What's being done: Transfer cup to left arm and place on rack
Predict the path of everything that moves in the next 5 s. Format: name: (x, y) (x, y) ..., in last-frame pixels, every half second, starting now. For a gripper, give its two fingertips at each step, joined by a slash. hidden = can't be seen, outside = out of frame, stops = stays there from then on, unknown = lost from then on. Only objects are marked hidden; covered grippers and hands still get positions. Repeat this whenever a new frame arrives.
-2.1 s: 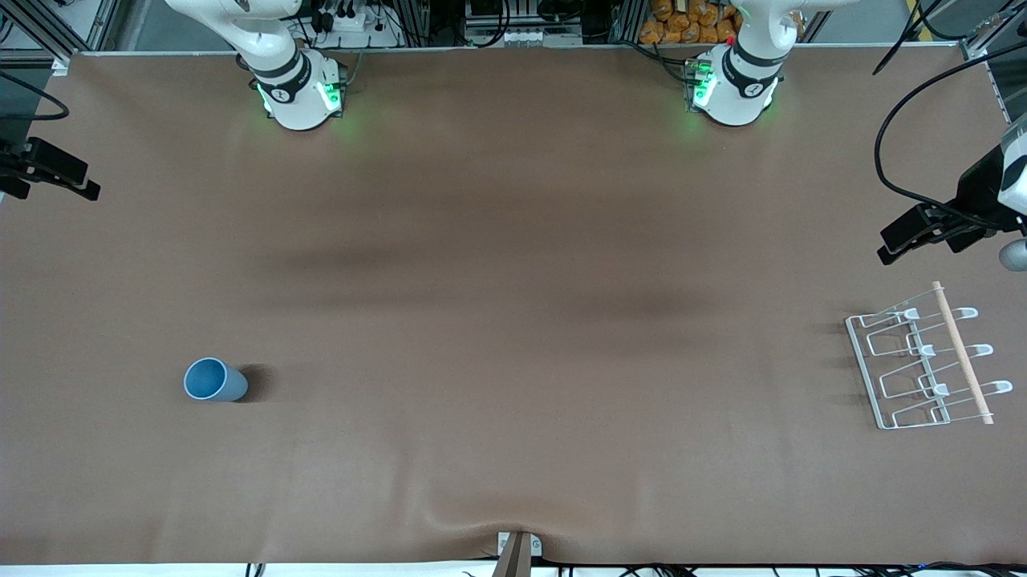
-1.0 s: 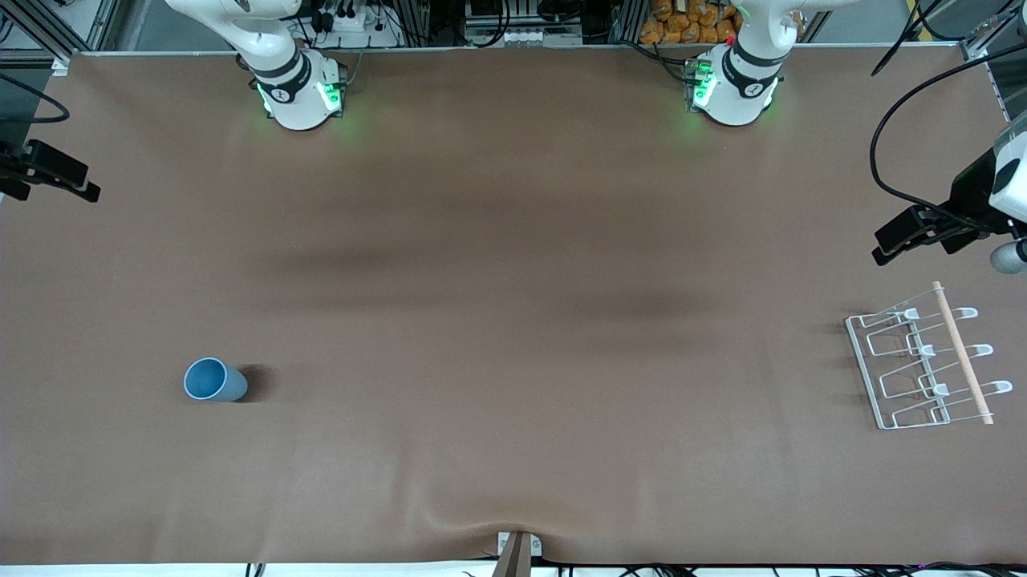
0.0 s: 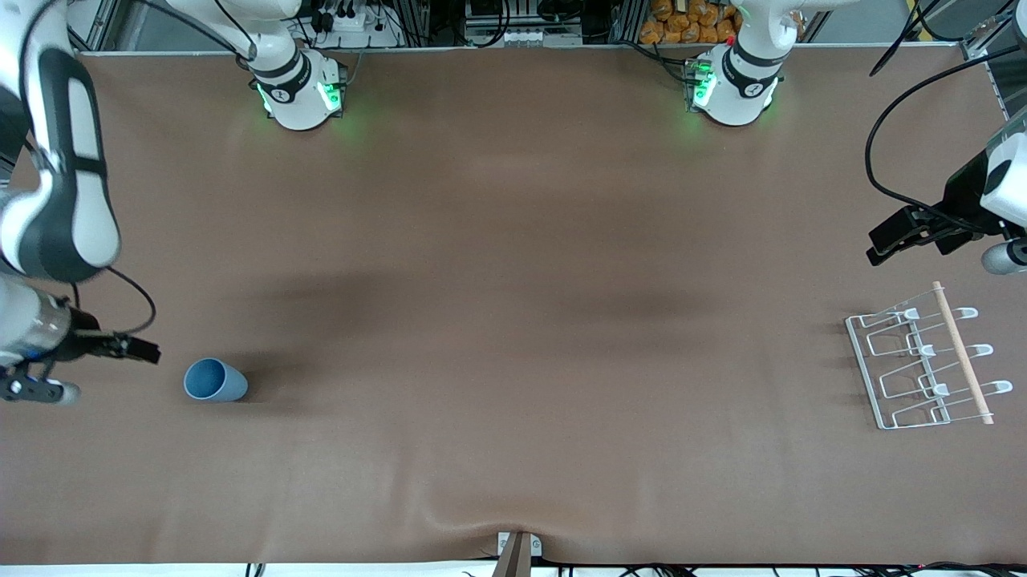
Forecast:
blue cup: (215, 380) (215, 380) (215, 380) (219, 382) (242, 385) (315, 381) (403, 364) (472, 336) (524, 315) (572, 283) (589, 261)
robot's left gripper: (872, 261)/(935, 250) (859, 257)/(929, 248) (864, 257)/(931, 248) (865, 257)/(932, 248) (867, 257)/(933, 248) (861, 256)/(927, 248) (826, 252)/(875, 244) (767, 243)/(793, 218) (714, 243)/(724, 193) (659, 263)/(670, 205) (633, 300)/(640, 240)
robot's right gripper: (102, 352)/(154, 359) (155, 372)/(197, 383) (172, 372)/(211, 383) (192, 376)/(204, 379) (212, 381)/(214, 382) (301, 377)/(303, 378) (391, 353)/(393, 354) (461, 317)/(462, 319) (516, 298)/(517, 300) (562, 263)/(563, 266) (579, 240)/(580, 243)

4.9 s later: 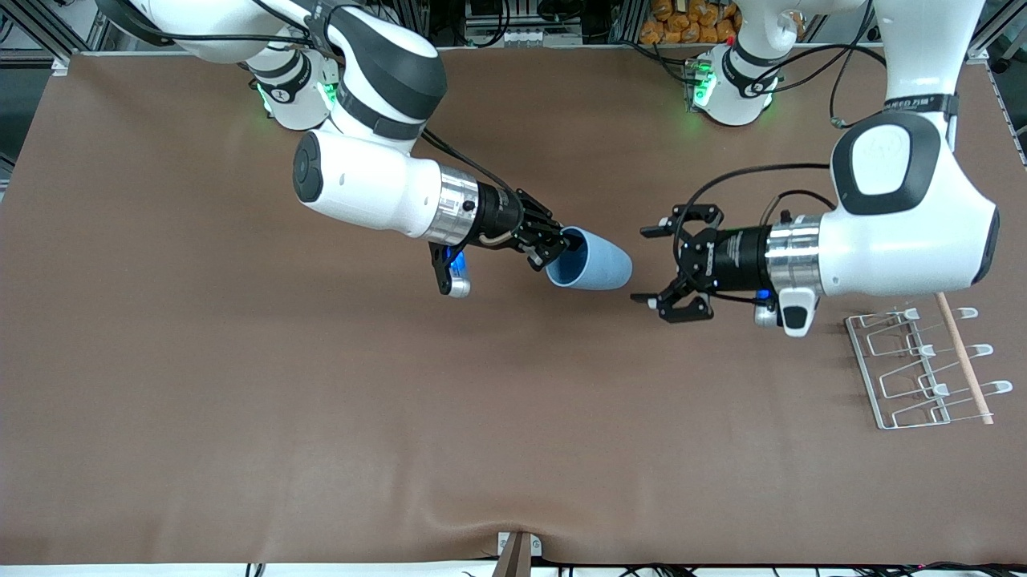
blue cup: (589, 261) (593, 260) (597, 259) (597, 261) (603, 269) (625, 270) (669, 266) (717, 264) hidden hidden hidden
robot's left gripper: (633, 295)/(641, 235) (620, 308)/(623, 244) (595, 295)/(603, 234) (596, 291)/(602, 243) (601, 296)/(607, 248) (623, 303)/(631, 257) (670, 297)/(689, 258) (733, 299)/(763, 264) (770, 301)/(801, 266) (809, 303)/(835, 266) (865, 318)/(884, 279)
robot's right gripper: (578, 241)/(579, 243) (585, 240)/(586, 242) (590, 237)/(591, 239) (587, 243)/(588, 245) (586, 234)/(592, 248) (562, 223)/(579, 269) (453, 267)/(477, 307) (339, 279)/(375, 306) (231, 263)/(277, 277) (151, 251)/(205, 256) (50, 219)/(116, 219)

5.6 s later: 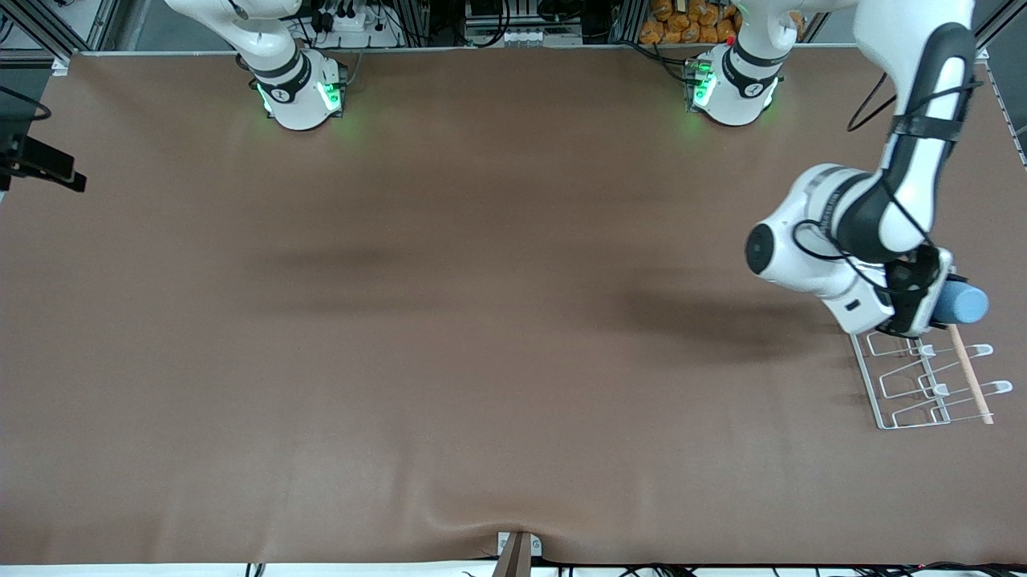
blue cup: (955, 303) (952, 312) (948, 322) (946, 326) (938, 327) (926, 326) (904, 323) hidden hidden hidden hidden
robot's left gripper: (941, 324)/(958, 283) (955, 331)/(973, 291) (936, 343)/(953, 304) (935, 346)/(950, 308) (928, 347)/(942, 310) (922, 350)/(938, 305) (919, 350)/(937, 303) (936, 353)/(960, 305) (926, 363)/(956, 317) (919, 376)/(957, 332) (904, 382)/(950, 344)
robot's right gripper: (12, 184)/(81, 185) outside/(65, 176) (29, 180)/(92, 186) (19, 190)/(83, 197) (14, 192)/(78, 199) (2, 196)/(66, 204) outside/(63, 207) outside/(63, 208) outside/(64, 208) (8, 200)/(72, 208) (8, 199)/(74, 202)

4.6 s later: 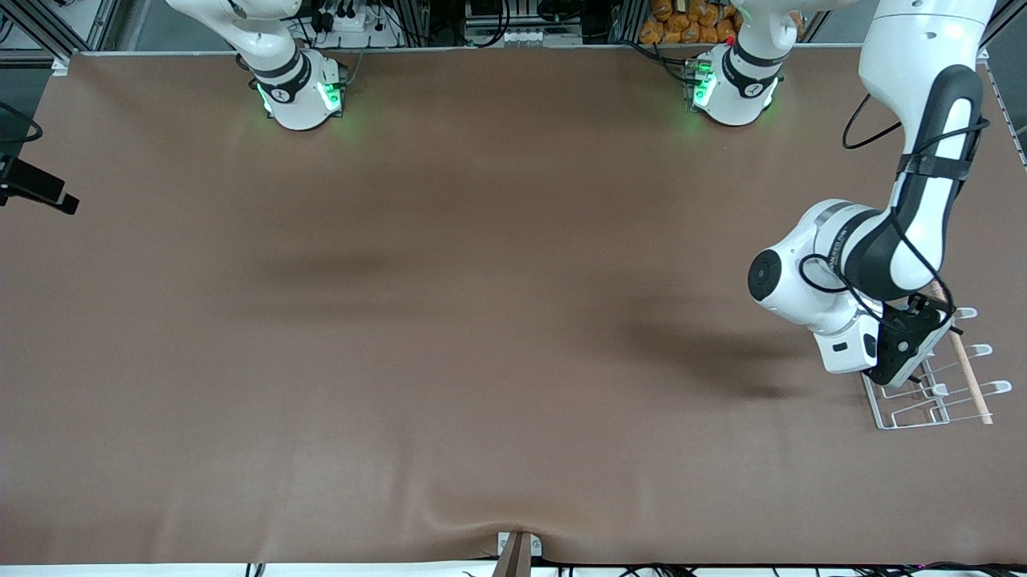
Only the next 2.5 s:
robot's left gripper: (916, 378)/(954, 334) (901, 382)/(948, 345) (855, 366)/(909, 335) (817, 337)/(870, 314) (816, 286)/(869, 268) (833, 243)/(891, 234)

